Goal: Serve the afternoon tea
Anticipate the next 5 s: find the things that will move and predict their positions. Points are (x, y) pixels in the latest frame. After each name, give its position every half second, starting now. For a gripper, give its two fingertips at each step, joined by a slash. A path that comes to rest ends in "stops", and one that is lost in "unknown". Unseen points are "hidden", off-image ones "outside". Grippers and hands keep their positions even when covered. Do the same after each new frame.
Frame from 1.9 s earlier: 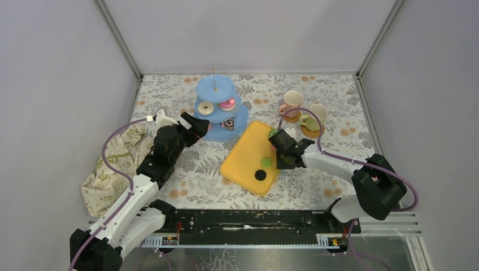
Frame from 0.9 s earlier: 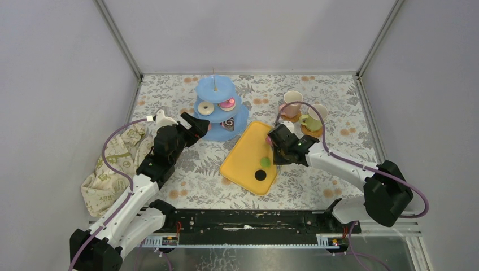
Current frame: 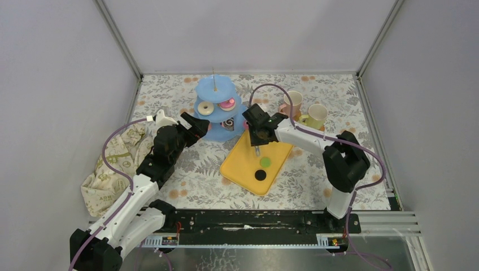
pink cake: (248, 124) (241, 116) hidden hidden hidden hidden (239, 113) stops
metal tongs: (254, 139) (246, 130) (244, 125) (244, 123) (243, 122) (243, 122) (243, 122) (244, 124) (245, 126) (248, 128) (253, 131)
robot's right gripper: (253, 144)/(257, 143) (246, 134)/(250, 133) (244, 129)/(248, 128) (244, 127)/(247, 126) (242, 126)/(246, 125) (242, 124)/(245, 124) (240, 125)/(246, 124) (240, 129)/(247, 129) (242, 131)/(249, 131) (243, 131)/(250, 131) (246, 135)/(252, 135)

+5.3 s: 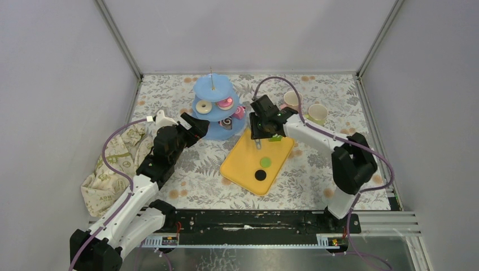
metal tongs: (255, 133) (266, 142) (275, 151) (276, 151) (276, 152) (275, 153) (275, 153) (275, 153) (274, 153) (273, 152) (270, 150)
robot's right gripper: (251, 137)/(258, 137) (267, 149)/(275, 149) (270, 156)/(278, 156) (272, 154)/(280, 154) (273, 154)/(281, 154) (270, 154)/(280, 154) (271, 156)/(281, 156) (270, 159)/(281, 159) (269, 158)/(280, 158) (265, 153)/(275, 153) (265, 152)/(273, 153)

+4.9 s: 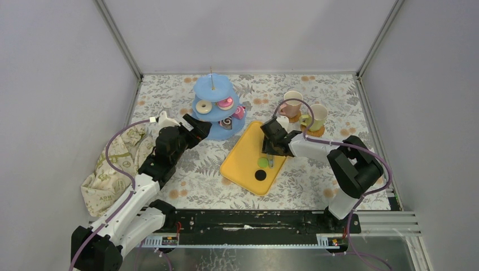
yellow tray: (257, 158) (257, 158) (257, 159) (261, 169) (264, 172) stops
green swirl roll cake: hidden (264, 131) (265, 132) (270, 139) hidden (275, 144) stops
green round cookie: (263, 162) (254, 161) (253, 162) (257, 171) (259, 174) stops
black round cookie: (260, 175) (260, 175) (261, 177) (263, 186) (266, 190) stops
metal tongs: (272, 151) (263, 147) (264, 149) (269, 158) (272, 163) (275, 165) (281, 171) (283, 172) (284, 173) (284, 176) (285, 179)
robot's right gripper: (266, 153)/(275, 154) (262, 149)/(264, 150) (263, 150)/(263, 150) (268, 158)/(269, 159) (272, 163)/(273, 163) (276, 165)/(277, 165) (282, 172)/(283, 171) (282, 175)/(288, 174) (282, 176)/(290, 174) (281, 178)/(292, 177) (281, 178)/(294, 177)

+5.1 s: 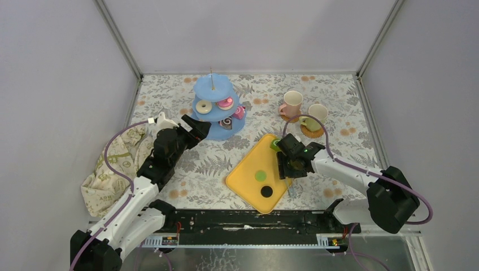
robot's left gripper: (196, 133)/(210, 123) (208, 135)/(223, 129) (221, 153)/(239, 150) (221, 161)/(236, 159) (226, 165)/(235, 164) (228, 167)/(234, 167) (227, 164)/(238, 164) (228, 170)/(238, 170) (230, 169)/(236, 169) (230, 166)/(235, 166) (229, 164)/(234, 164)
robot's right gripper: (281, 178)/(294, 177) (288, 169)/(298, 170) (295, 173)/(305, 177) (297, 171)/(305, 175) (299, 168)/(306, 172) (301, 170)/(309, 174) (301, 171)/(308, 174) (292, 176)/(301, 178) (288, 181)/(299, 182) (284, 185)/(296, 185) (281, 184)/(295, 184)

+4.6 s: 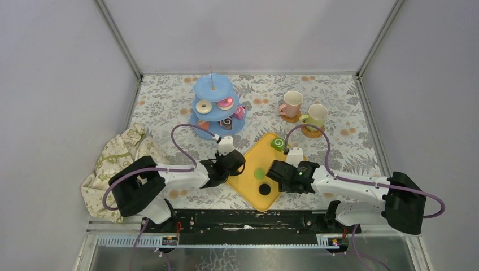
robot's left gripper: (230, 165)/(235, 165) (229, 163)/(234, 163) (227, 162)/(232, 161) (226, 161)/(231, 161) (226, 161)/(231, 160) (226, 160)/(231, 160) (224, 160)/(231, 159) (222, 160)/(234, 159) (224, 154)/(236, 152) (235, 140)/(248, 138) (244, 136)/(256, 135)
robot's right gripper: (284, 185)/(296, 185) (281, 184)/(295, 184) (280, 180)/(293, 179) (279, 179)/(292, 177) (277, 176)/(290, 174) (278, 175)/(289, 174) (280, 174)/(288, 173) (280, 175)/(287, 173) (276, 172)/(284, 170) (279, 164)/(286, 163) (278, 161)/(285, 160)

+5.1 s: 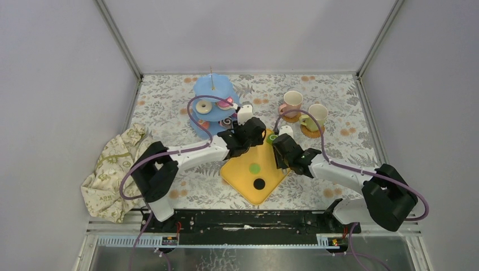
robot's left gripper: (245, 136)/(257, 135) (247, 132)/(259, 130) (255, 131)/(266, 128) (257, 130)/(268, 126) (255, 131)/(266, 127) (256, 131)/(267, 127) (256, 132)/(267, 128) (256, 132)/(267, 128) (252, 134)/(265, 130) (252, 131)/(265, 126) (252, 124)/(266, 118)
robot's right gripper: (277, 161)/(285, 159) (277, 158)/(284, 156) (277, 157)/(284, 155) (277, 157)/(284, 155) (276, 156)/(283, 154) (274, 155)/(283, 153) (272, 153)/(282, 151) stops

